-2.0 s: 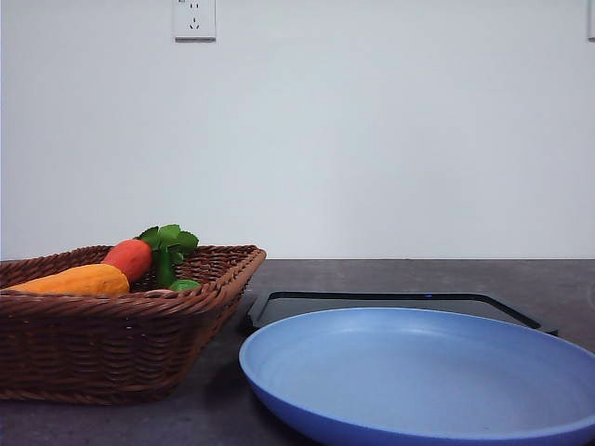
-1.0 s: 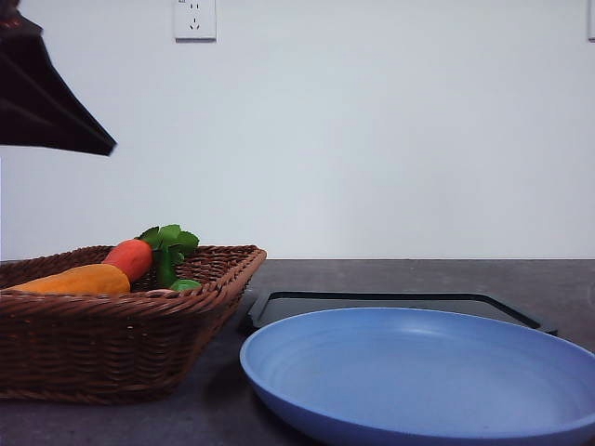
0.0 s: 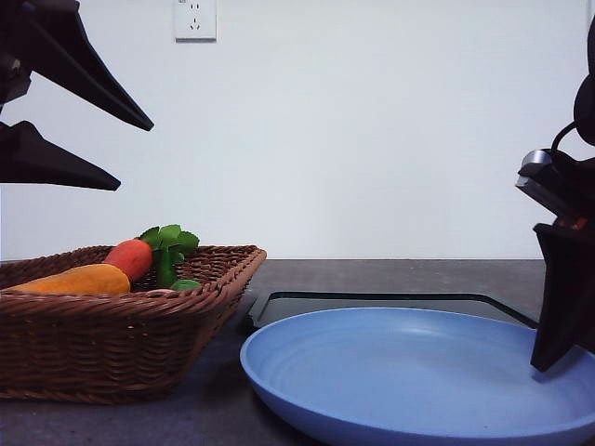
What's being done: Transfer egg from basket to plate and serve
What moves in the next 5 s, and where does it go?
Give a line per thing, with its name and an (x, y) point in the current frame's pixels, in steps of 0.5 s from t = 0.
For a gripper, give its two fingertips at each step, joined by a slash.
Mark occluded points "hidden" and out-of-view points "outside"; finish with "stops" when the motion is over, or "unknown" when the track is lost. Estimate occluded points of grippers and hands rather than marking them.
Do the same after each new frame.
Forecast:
blue plate: (426, 378) (439, 360) (464, 275) (479, 241) (479, 241) (480, 244) (486, 255) (486, 261) (484, 265) (464, 302) (420, 302)
brown egg: (159, 312) (159, 312) (159, 312) (159, 312) hidden (212, 158) (399, 67) (454, 113) (465, 200) (481, 276) (413, 292)
robot's left gripper: (129, 172)/(151, 127) (138, 183)/(168, 126) (140, 270)/(184, 247) (154, 344)/(199, 328) (165, 347)/(180, 342) (196, 231)/(209, 224) (447, 13)/outside (526, 201)/(548, 192) (506, 220)/(566, 196) (416, 44)/outside outside
robot's right gripper: (552, 371)/(557, 375) (573, 340)/(573, 340) outside outside outside outside outside outside outside outside (523, 290)/(523, 290)

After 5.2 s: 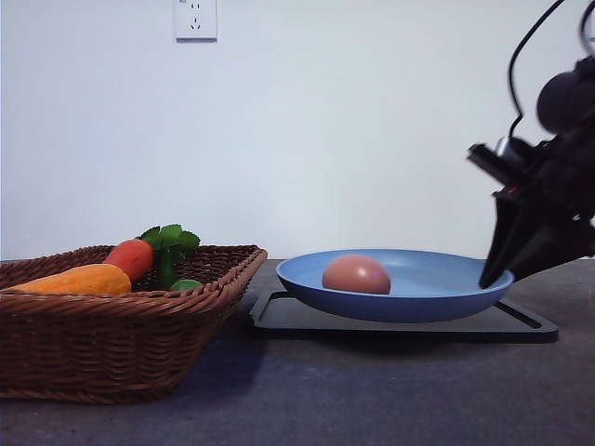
blue plate: (395, 285) (380, 299) stops
brown egg: (356, 279) (348, 291) stops
robot's left gripper: outside outside outside outside (49, 66)/(49, 66) (14, 109)/(14, 109) outside outside outside outside outside
robot's right gripper: (486, 284)/(486, 284) (451, 292)/(470, 306) (486, 223)/(498, 231) (517, 98)/(517, 98) (511, 105)/(511, 105) (514, 132)/(514, 132) stops

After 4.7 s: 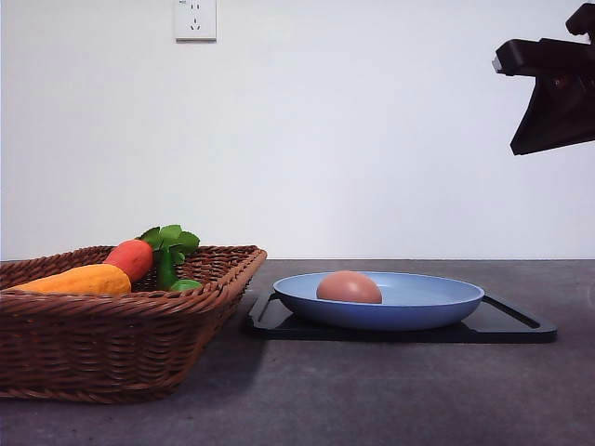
robot's right gripper: (514, 131)/(514, 131) (514, 131)/(514, 131) outside outside outside stops

